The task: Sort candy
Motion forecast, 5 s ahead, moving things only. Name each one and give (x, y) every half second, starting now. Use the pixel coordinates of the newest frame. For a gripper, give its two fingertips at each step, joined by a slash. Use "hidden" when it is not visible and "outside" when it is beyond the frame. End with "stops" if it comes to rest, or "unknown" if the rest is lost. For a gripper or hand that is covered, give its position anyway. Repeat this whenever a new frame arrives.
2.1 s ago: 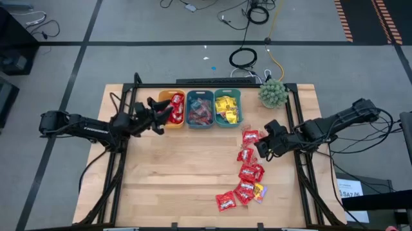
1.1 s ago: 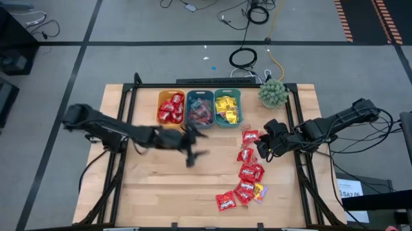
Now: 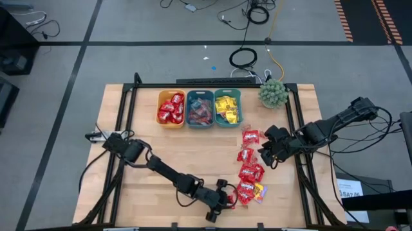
red Skittles packet: (227, 201) (223, 168) (200, 133) (180, 102) (171, 89) (170, 88) (169, 88) (167, 98) (167, 100) hidden (167, 101)
robot's left gripper: (228, 203)/(227, 208) (226, 169)/(225, 171) (200, 125)/(201, 127) (183, 99)/(184, 101) (173, 88)/(175, 90) (171, 87)/(172, 89) (170, 86)/(171, 88) (165, 86)/(171, 91) (170, 89)/(175, 95) (195, 124)/(195, 130) (225, 164)/(224, 170)
robot's right gripper: (258, 150)/(262, 146) (258, 151)/(261, 146) (255, 149)/(259, 146) (247, 153)/(252, 150) (246, 154)/(251, 152) (245, 155)/(250, 153) (244, 156)/(249, 154) (244, 156)/(249, 154) (244, 156)/(249, 154) (247, 164)/(251, 160) (256, 178)/(259, 172)

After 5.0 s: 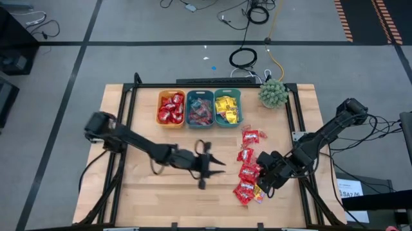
red Skittles packet: (248, 173) (249, 173) (249, 172) (248, 170) (248, 169) (248, 169) (246, 163) (241, 153) (193, 116) (169, 99) (168, 98)
robot's left gripper: (225, 164)/(224, 170) (251, 172)/(250, 178) (249, 170)/(249, 172) (252, 170)/(252, 170) (251, 163)/(251, 170) (246, 163)/(245, 174) (244, 168)/(244, 169) (241, 151)/(241, 152) (194, 114)/(194, 115) (160, 92)/(165, 93) (159, 90)/(165, 92)
robot's right gripper: (256, 178)/(259, 172) (267, 194)/(270, 189) (270, 199)/(273, 194) (266, 195)/(269, 189) (266, 195)/(269, 189) (266, 195)/(269, 190) (266, 195)/(269, 190) (264, 192)/(266, 187) (253, 179)/(257, 175) (245, 163)/(250, 160) (242, 156)/(247, 154)

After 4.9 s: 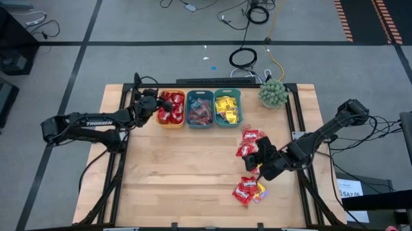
yellow candy packet: (259, 192) (259, 192) (259, 192) (259, 192) (259, 192) hidden hidden hidden (261, 139) (238, 109) (220, 90)
robot's left gripper: (159, 90)/(165, 92) (179, 103)/(182, 109) (182, 108)/(183, 114) (182, 108)/(183, 114) (182, 109)/(183, 115) (181, 110)/(182, 116) (181, 109)/(183, 115) stops
robot's right gripper: (243, 157)/(248, 155) (242, 156)/(247, 154) (242, 156)/(247, 153) (248, 156)/(254, 154) (256, 173)/(263, 174) (259, 193)/(265, 193) (258, 192)/(264, 191) (269, 190)/(269, 190) (276, 158)/(277, 158) (242, 111)/(242, 111) (228, 90)/(228, 90)

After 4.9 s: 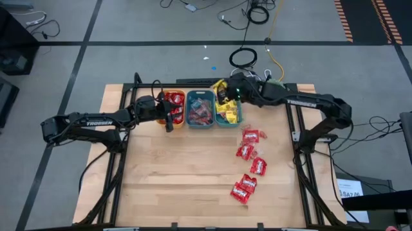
yellow candy packet: (220, 87) (223, 103) stops
robot's left gripper: (182, 107)/(184, 113) (180, 105)/(182, 111) (180, 105)/(182, 111) (180, 106)/(182, 112) (188, 120)/(188, 126) (201, 132)/(201, 139) (238, 168)/(237, 175) (251, 181)/(250, 188) (247, 179)/(247, 181) stops
robot's right gripper: (226, 89)/(226, 88) (231, 104)/(234, 102) (237, 104)/(246, 102) (251, 130)/(260, 127) (258, 160)/(268, 159) (269, 176)/(278, 172) (281, 188)/(289, 182) (287, 195)/(294, 188) (291, 198)/(297, 191) (287, 197)/(293, 189) (287, 197)/(293, 189)

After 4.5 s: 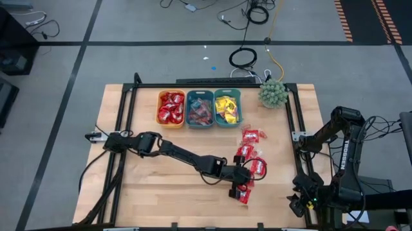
red Skittles packet: (247, 181) (247, 180) (247, 179) (248, 178) (250, 180) (239, 128) (212, 118) (185, 108) (169, 102) stops
robot's left gripper: (249, 179)/(249, 179) (250, 178)/(250, 181) (250, 173)/(250, 182) (247, 171)/(247, 181) (251, 177)/(251, 178) (237, 126)/(237, 127) (182, 99)/(182, 100) (164, 96)/(167, 100) (163, 93)/(167, 98) (171, 102)/(175, 107) (175, 107)/(177, 114)
robot's right gripper: (287, 197)/(293, 189) (287, 197)/(293, 189) (287, 197)/(293, 189) (287, 198)/(293, 190) (285, 197)/(291, 190) (268, 180)/(274, 175) (255, 168)/(263, 166) (250, 161)/(258, 159) (249, 163)/(256, 160) (259, 168)/(267, 167) (259, 166)/(268, 166)

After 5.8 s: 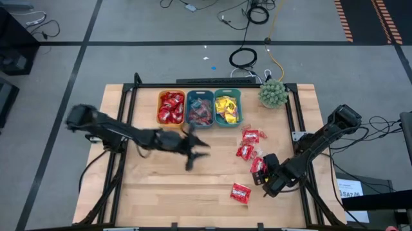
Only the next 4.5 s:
red Skittles packet: (241, 193) (241, 193) (242, 193) (241, 180) (223, 131) (191, 109) (173, 103) stops
robot's left gripper: (209, 145)/(209, 153) (243, 184)/(241, 192) (240, 192)/(238, 199) (244, 185)/(244, 187) (228, 129)/(228, 130) (181, 101)/(181, 102) (170, 99)/(175, 104) (170, 99)/(176, 104) (176, 103)/(181, 109) (183, 106)/(186, 113)
robot's right gripper: (260, 175)/(268, 173) (267, 190)/(275, 186) (272, 193)/(280, 190) (272, 193)/(279, 189) (271, 193)/(279, 190) (263, 185)/(271, 184) (259, 182)/(267, 181) (259, 182)/(267, 181) (259, 181)/(266, 180) (251, 170)/(258, 168)

